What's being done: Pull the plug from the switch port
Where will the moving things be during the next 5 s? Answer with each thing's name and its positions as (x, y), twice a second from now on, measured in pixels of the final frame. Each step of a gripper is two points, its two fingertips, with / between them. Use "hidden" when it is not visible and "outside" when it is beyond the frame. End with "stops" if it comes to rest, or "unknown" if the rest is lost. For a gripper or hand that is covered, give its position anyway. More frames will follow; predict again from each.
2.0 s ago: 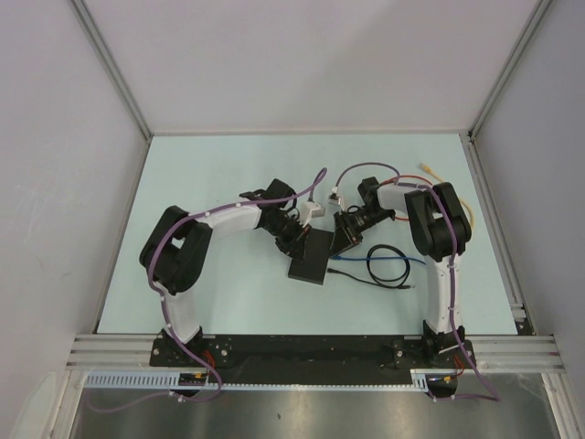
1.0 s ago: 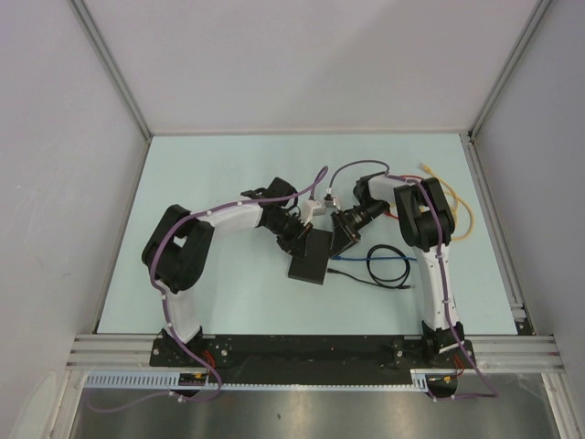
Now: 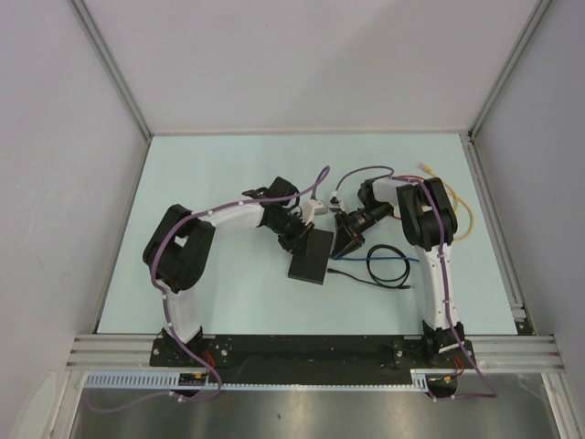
black network switch: (311, 256) (308, 256) (308, 256) (308, 256) (308, 256) (308, 256) (308, 256) (308, 256) (312, 258) (320, 260) (322, 261)
blue ethernet cable: (403, 272) (401, 273) (414, 266) (431, 248) (450, 211) (445, 223) (442, 228) stops
black ethernet cable: (379, 270) (378, 270) (378, 270) (377, 270) (377, 270) (377, 270) (377, 270) (377, 270) (380, 269) (386, 261) (388, 260)
robot's left gripper: (306, 257)/(306, 258) (307, 257)/(307, 257) (309, 257)/(309, 257) (310, 257)/(310, 257) (316, 256)/(317, 257) (314, 252)/(315, 254) (293, 215)/(299, 223) (274, 254)/(277, 256) (292, 279)/(293, 280) (293, 254)/(295, 257) (312, 234)/(313, 235)
robot's right gripper: (333, 256)/(335, 258) (331, 259)/(332, 259) (347, 256)/(348, 257) (377, 216)/(378, 216) (425, 141)/(426, 141) (413, 149)/(441, 147) (377, 159)/(404, 151) (386, 205)/(408, 208) (391, 207)/(412, 213) (360, 235)/(375, 229) (355, 251)/(366, 243)

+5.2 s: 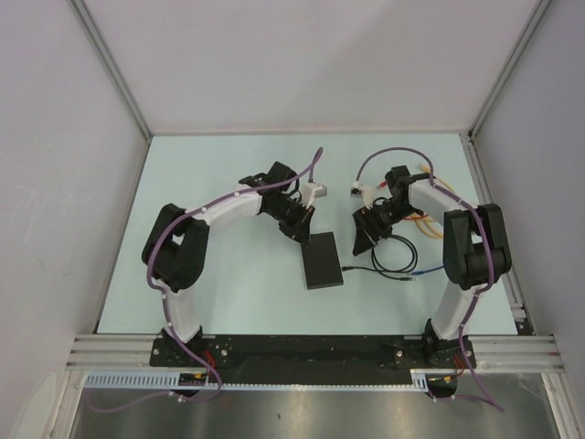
robot's left gripper: (310, 245)/(310, 245) (311, 258)/(311, 258) (315, 255)/(315, 256) (316, 254)/(316, 254) stops
robot's right gripper: (354, 253)/(364, 245) (344, 257)/(351, 255) (338, 260)/(344, 261) (339, 264)/(346, 266) (340, 265)/(346, 266) (341, 265)/(345, 267) (341, 267)/(343, 268) (341, 268)/(343, 269) (343, 268)/(345, 269) (341, 272)/(344, 274) (342, 273)/(344, 274)

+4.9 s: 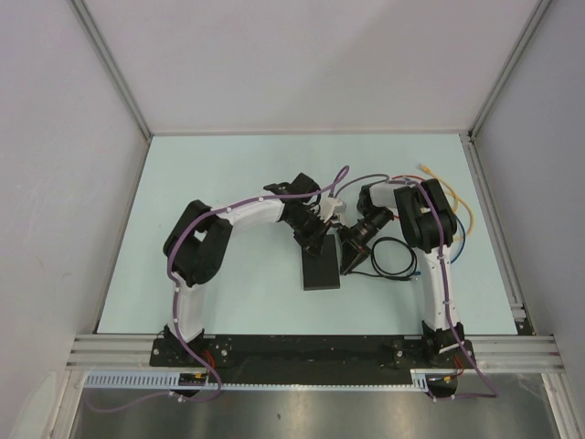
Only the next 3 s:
blue ethernet cable: (442, 227) (442, 227) (442, 225) (443, 217) (446, 208) stops
black ethernet cable: (388, 262) (392, 262) (409, 247) (426, 199) (421, 176) (413, 191) (413, 191)
robot's left gripper: (319, 255)/(320, 256) (319, 255)/(320, 256) (319, 255)/(320, 256) (319, 255)/(320, 256) (319, 255)/(320, 256) (315, 243)/(317, 246) (271, 157)/(293, 173)
robot's right gripper: (342, 273)/(343, 274) (353, 272)/(354, 272) (369, 252)/(370, 252) (416, 130)/(417, 129) (413, 135)/(419, 132) (406, 136)/(435, 127) (392, 98)/(427, 90)

